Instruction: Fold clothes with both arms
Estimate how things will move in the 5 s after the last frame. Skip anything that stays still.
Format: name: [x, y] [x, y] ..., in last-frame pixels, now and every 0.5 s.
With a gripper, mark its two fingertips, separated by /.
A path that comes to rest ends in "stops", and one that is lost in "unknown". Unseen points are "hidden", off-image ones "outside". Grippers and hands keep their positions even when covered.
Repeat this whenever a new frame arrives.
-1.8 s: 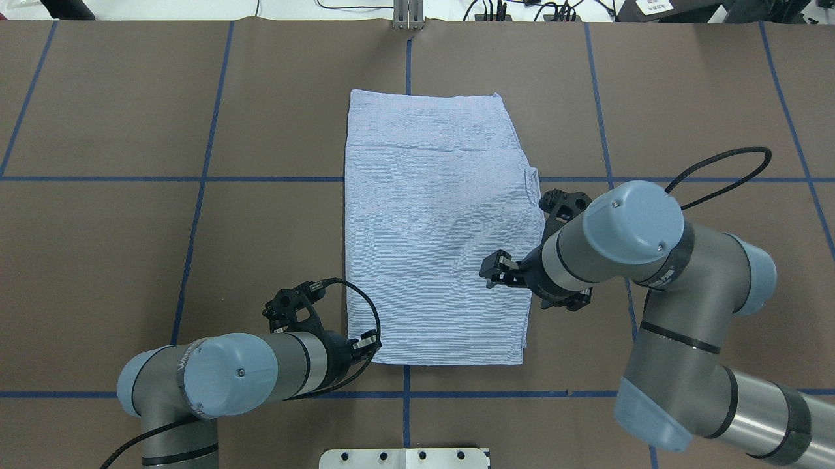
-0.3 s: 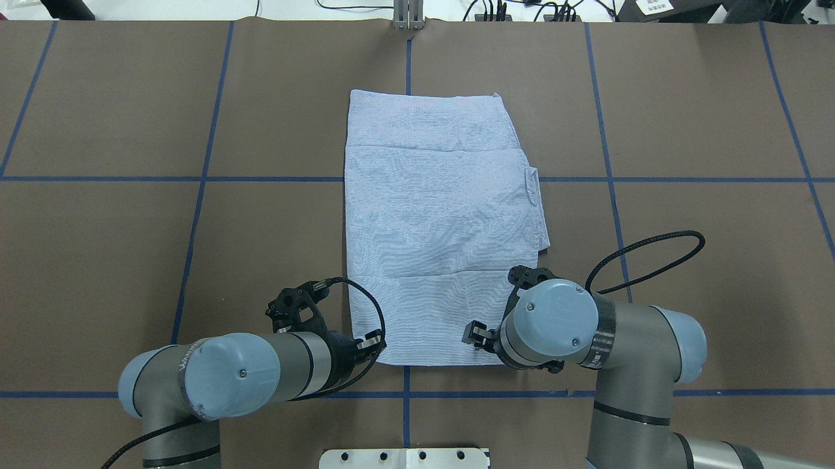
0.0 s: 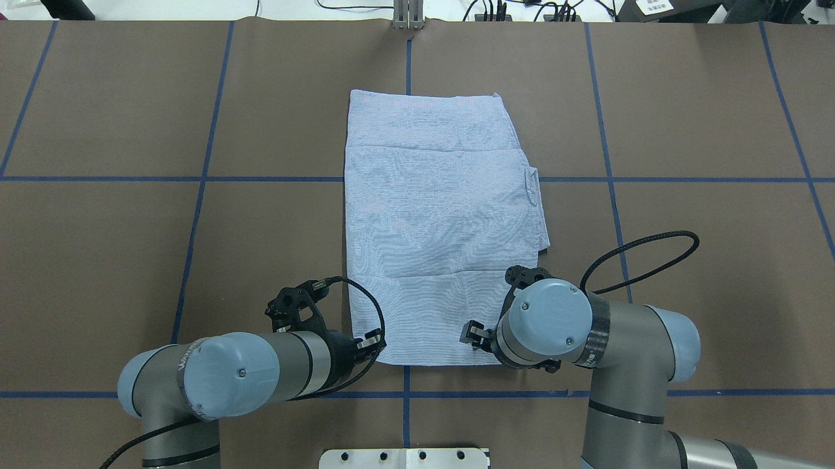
light blue striped shirt: [440, 229] [440, 229] [440, 229] [440, 229] [440, 229] [440, 228] [439, 231] [438, 258] [443, 281] [440, 283] [434, 311]
robot's left gripper: [373, 350]/[374, 349] [373, 349]/[374, 349] [374, 350]/[374, 349] [373, 349]/[374, 349] [373, 349]/[374, 349] [373, 347]/[374, 347] [374, 350]/[374, 349] [375, 385]/[376, 384] [373, 411]/[373, 410] [371, 392]/[372, 391] [353, 405]/[355, 404]
robot's right gripper: [478, 345]/[527, 361] [480, 345]/[529, 361] [482, 346]/[531, 363] [484, 348]/[530, 364] [496, 350]/[515, 356] [502, 342]/[503, 342] [500, 340]/[501, 340] [503, 379]/[505, 379] [505, 414]/[506, 415] [506, 364]/[508, 364] [502, 376]/[504, 376]

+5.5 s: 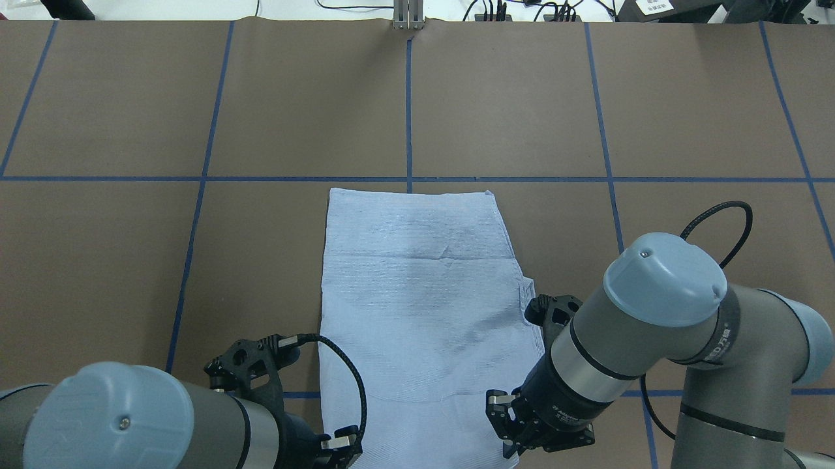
light blue striped shirt: [428, 339] [426, 321] [425, 304] [427, 291] [426, 277] [426, 263] [427, 254] [427, 250] stops
robot's left gripper: [342, 460]/[343, 459] [340, 448]/[341, 448] [338, 354]/[339, 353] [351, 286]/[352, 285] [337, 240]/[338, 240] [350, 221]/[351, 220] [347, 209]/[348, 209] [344, 203]/[344, 203] [344, 202]/[345, 202] [331, 193]/[351, 184] [302, 175]/[347, 155]
robot's right gripper: [506, 447]/[508, 448] [511, 437]/[512, 437] [511, 352]/[512, 353] [489, 269]/[490, 269] [470, 225]/[472, 226] [462, 201]/[464, 201] [464, 192]/[465, 193] [470, 190]/[471, 190] [470, 188]/[471, 189] [453, 173]/[481, 187] [444, 172]/[490, 195]

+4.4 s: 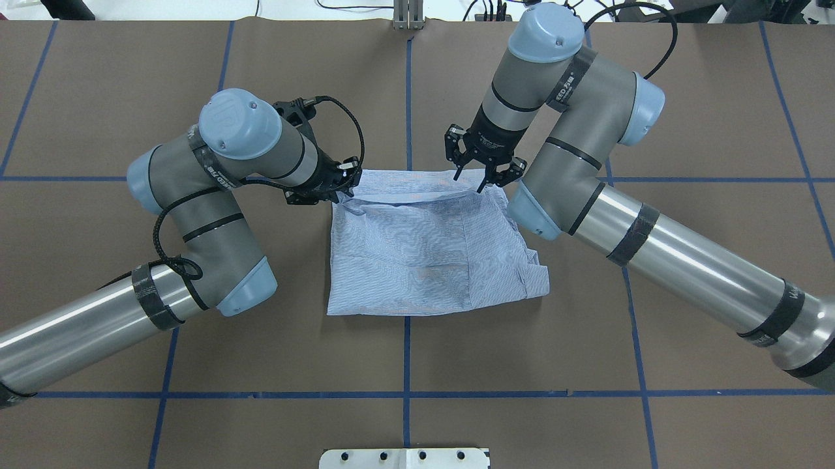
robot's left gripper: [339, 196]/[348, 192] [308, 178]/[350, 158] [290, 172]/[337, 153] [272, 171]/[320, 153] [266, 173]/[314, 155] [264, 170]/[311, 152] [258, 164]/[306, 146] [175, 134]/[227, 130] [41, 76]/[101, 80] outside outside
robot's right gripper: [458, 178]/[478, 189] [442, 162]/[488, 185] [441, 234]/[488, 251] [430, 230]/[477, 239] [417, 204]/[462, 209] [410, 166]/[454, 170] [419, 149]/[463, 151] [482, 122]/[531, 120] [592, 89]/[642, 86] [707, 95]/[757, 86] [781, 111]/[833, 106]

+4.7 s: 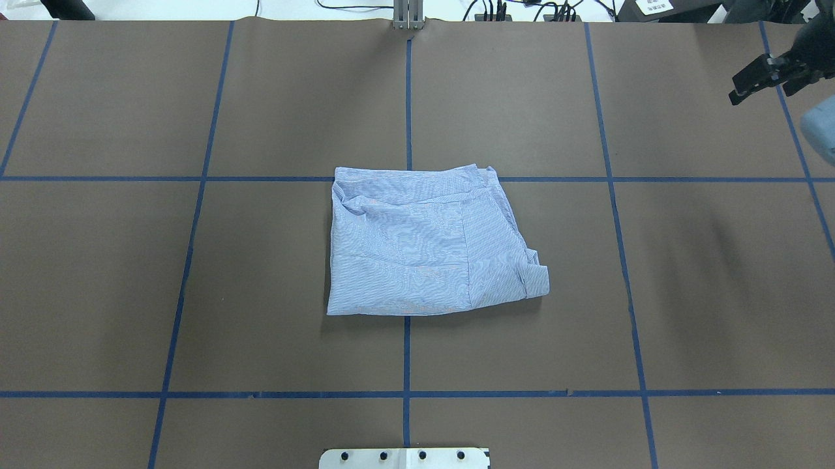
robot's right gripper: [736, 100]/[786, 92] [797, 121]/outside outside outside outside outside outside outside outside outside outside

